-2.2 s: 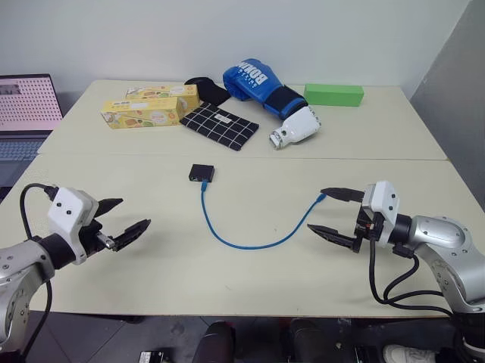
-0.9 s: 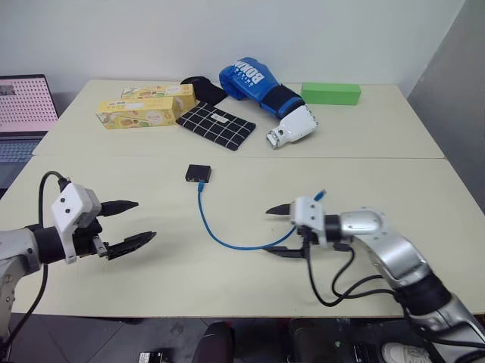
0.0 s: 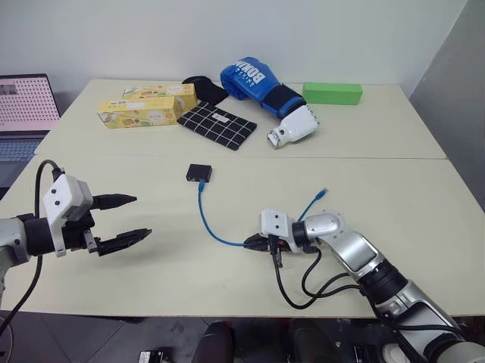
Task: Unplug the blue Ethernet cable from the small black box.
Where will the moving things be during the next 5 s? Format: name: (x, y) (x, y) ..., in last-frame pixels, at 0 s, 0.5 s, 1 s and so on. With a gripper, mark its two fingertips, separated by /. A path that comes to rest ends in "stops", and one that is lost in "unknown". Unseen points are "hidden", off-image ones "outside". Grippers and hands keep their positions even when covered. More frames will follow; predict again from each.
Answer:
small black box: (200, 173) (213, 186) (221, 197) (221, 198) (219, 198) (232, 199) (226, 221) (219, 224) (220, 226) (222, 228) (230, 231)
blue Ethernet cable: (254, 228) (296, 228) (313, 229) (314, 229) (313, 229) (322, 230) (324, 228) (323, 223) (323, 224) (325, 226) (329, 229)
left gripper: (137, 198)/(152, 231) (159, 202)/(169, 237) (170, 208)/(178, 243) (160, 208)/(172, 239) (157, 207)/(171, 236) (159, 204)/(174, 226) (199, 215)/(208, 235) (219, 218)/(222, 231) (224, 220)/(226, 230) (227, 223)/(229, 232) (234, 226)/(235, 236)
right gripper: (244, 242)/(243, 246) (297, 241)/(296, 245) (315, 230)/(315, 248) (256, 201)/(246, 220) (241, 198)/(232, 208) (253, 198)/(250, 204) (247, 210)/(247, 216) (240, 209)/(242, 216) (243, 205)/(245, 223) (249, 200)/(251, 232) (249, 211)/(245, 235)

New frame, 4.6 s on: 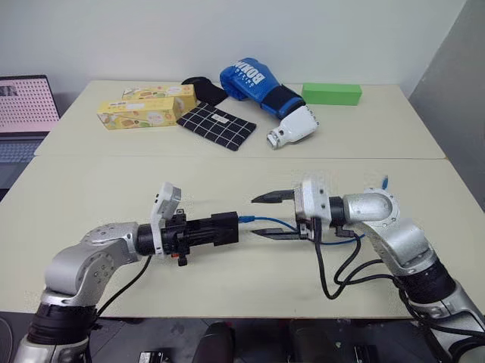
small black box: (225, 228) (231, 232) (231, 233) (231, 234) (232, 234) (233, 233) (234, 233) (234, 233) (234, 232) (233, 230) (232, 228)
blue Ethernet cable: (325, 227) (330, 229) (330, 230) (330, 230) (330, 231) (330, 231) (330, 231) (330, 232) (330, 231) (334, 231) (340, 232)
left gripper: (230, 223)/(231, 232) (236, 227)/(236, 237) (236, 227)/(236, 237) (235, 228)/(235, 238) (236, 228)/(236, 238) (238, 228)/(238, 237) (239, 227)/(239, 237) (239, 228)/(239, 238) (239, 226)/(239, 237) (238, 224)/(238, 235) (236, 222)/(237, 232)
right gripper: (251, 201)/(251, 231) (249, 213)/(244, 236) (246, 218)/(242, 237) (246, 222)/(245, 233) (248, 222)/(246, 233) (249, 221)/(247, 234) (248, 223)/(247, 233) (249, 225)/(248, 233) (250, 221)/(247, 233) (255, 219)/(253, 230) (264, 217)/(263, 225)

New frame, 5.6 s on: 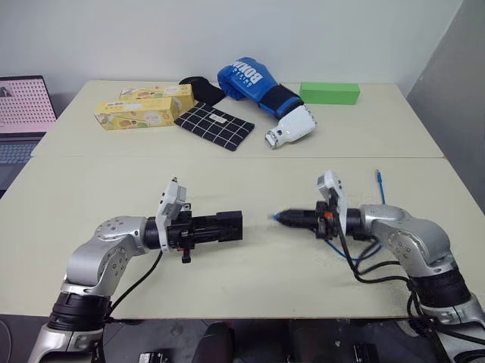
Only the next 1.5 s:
small black box: (230, 226) (214, 201) (168, 184) (150, 185)
blue Ethernet cable: (348, 233) (366, 224) (372, 221) (373, 221)
left gripper: (234, 220)/(235, 230) (217, 195)/(221, 203) (168, 177)/(176, 184) (145, 183)/(169, 186)
right gripper: (274, 215)/(275, 219) (316, 177)/(306, 185) (275, 181)/(266, 203) (259, 187)/(250, 212)

